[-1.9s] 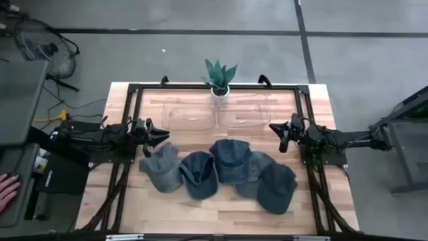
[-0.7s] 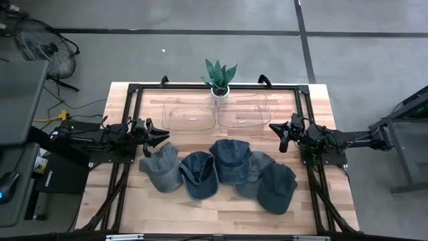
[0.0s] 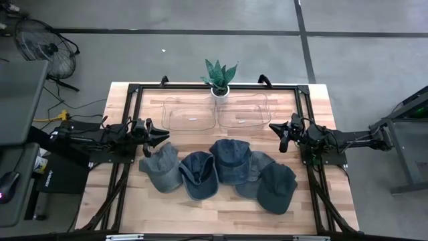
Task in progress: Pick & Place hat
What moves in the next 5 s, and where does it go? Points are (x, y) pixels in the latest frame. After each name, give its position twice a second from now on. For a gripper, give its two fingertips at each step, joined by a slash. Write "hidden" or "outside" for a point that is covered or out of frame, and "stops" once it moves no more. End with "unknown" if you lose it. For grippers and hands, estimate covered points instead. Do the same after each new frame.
robot's left gripper: (169, 133)/(169, 137) (169, 132)/(169, 135) (166, 132)/(165, 137) (162, 123)/(163, 136) (160, 131)/(164, 142) (156, 143)/(165, 148) (157, 152)/(170, 154) (156, 156)/(169, 159) (160, 157)/(171, 160) (163, 158)/(171, 161) (164, 162)/(164, 162)

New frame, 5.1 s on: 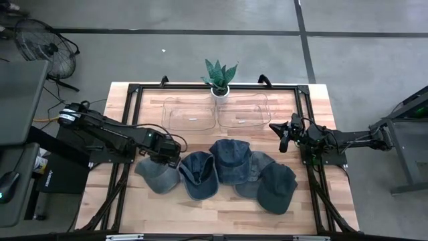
light gray denim cap: (158, 171) (157, 171) (159, 168) (167, 163) (177, 153) (187, 133) (190, 116) (189, 115) stops
robot's left gripper: (164, 162)/(164, 162) (162, 162)/(163, 162) (163, 161)/(163, 161) (168, 156)/(168, 156) (181, 148)/(181, 148) (185, 130)/(185, 130) (196, 119)/(196, 119) (198, 116)/(198, 116) (189, 117)/(189, 117) (187, 121)/(187, 121) (186, 122)/(186, 122)

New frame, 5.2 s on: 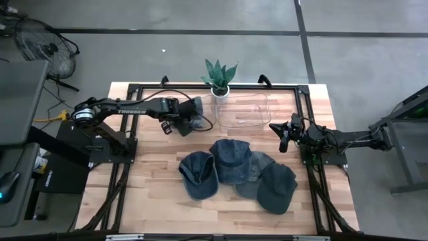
dark blue denim cap: (199, 175) (199, 175) (199, 175) (199, 175) (199, 175) (199, 175) (199, 175) (200, 175) (201, 175) (203, 177) (209, 185)
robot's left gripper: (187, 121)/(187, 121) (189, 120)/(187, 122) (193, 112)/(186, 121) (194, 113)/(190, 125) (184, 130)/(186, 142) (178, 156)/(177, 166) (179, 162)/(174, 170) (184, 165)/(180, 173) (187, 167)/(184, 173) (184, 175)/(184, 175) (193, 179)/(193, 179)

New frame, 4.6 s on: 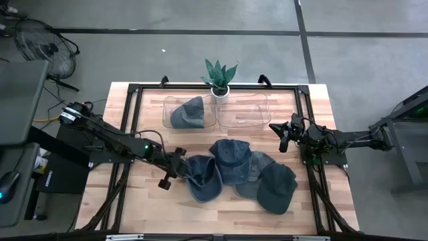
dark blue denim cap: (203, 178) (211, 187) (227, 169) (229, 155) (231, 141) (233, 128) (233, 121) (233, 117) (232, 115) stops
robot's left gripper: (185, 176)/(185, 176) (195, 181)/(194, 181) (210, 169)/(210, 169) (220, 149)/(220, 149) (226, 139)/(225, 139) (229, 133)/(229, 133) (230, 121)/(230, 121) stops
robot's right gripper: (270, 125)/(270, 125) (270, 125)/(270, 125) (270, 125)/(270, 125) (269, 125)/(269, 125) (269, 127)/(269, 127) (269, 133)/(269, 133) (262, 136)/(259, 134) (245, 133)/(245, 129) (233, 128)/(232, 123) (231, 125)/(231, 122) (231, 123)/(231, 123)

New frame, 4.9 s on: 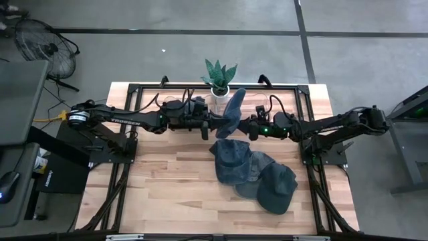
dark blue denim cap: (231, 114) (232, 115) (233, 116) (239, 116) (249, 130) (255, 112) (247, 111) (242, 108) (238, 109) (238, 112) (239, 115)
robot's left gripper: (230, 120)/(230, 120) (230, 121)/(230, 121) (230, 120)/(230, 121) (230, 119)/(230, 122) (226, 108)/(228, 121) (211, 106)/(215, 119) (194, 110)/(197, 123) (184, 107)/(187, 120) stops
robot's right gripper: (231, 123)/(231, 122) (231, 124)/(231, 124) (238, 124)/(238, 124) (246, 125)/(246, 125) (247, 127)/(247, 127) (255, 113)/(255, 113) (247, 111)/(247, 111) (244, 105)/(244, 105) (238, 111)/(238, 111) (240, 118)/(240, 118) (241, 120)/(241, 120)

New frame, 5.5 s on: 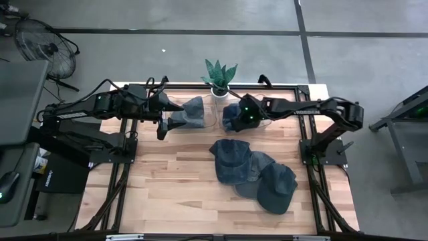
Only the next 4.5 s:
robot's right gripper: (238, 120)/(238, 120) (236, 122)/(238, 121) (235, 120)/(241, 118) (250, 121)/(257, 120) (263, 137)/(271, 137) (273, 160)/(282, 162) (279, 169)/(289, 170) (269, 168)/(279, 170) (274, 168)/(284, 170) (275, 168)/(285, 171)

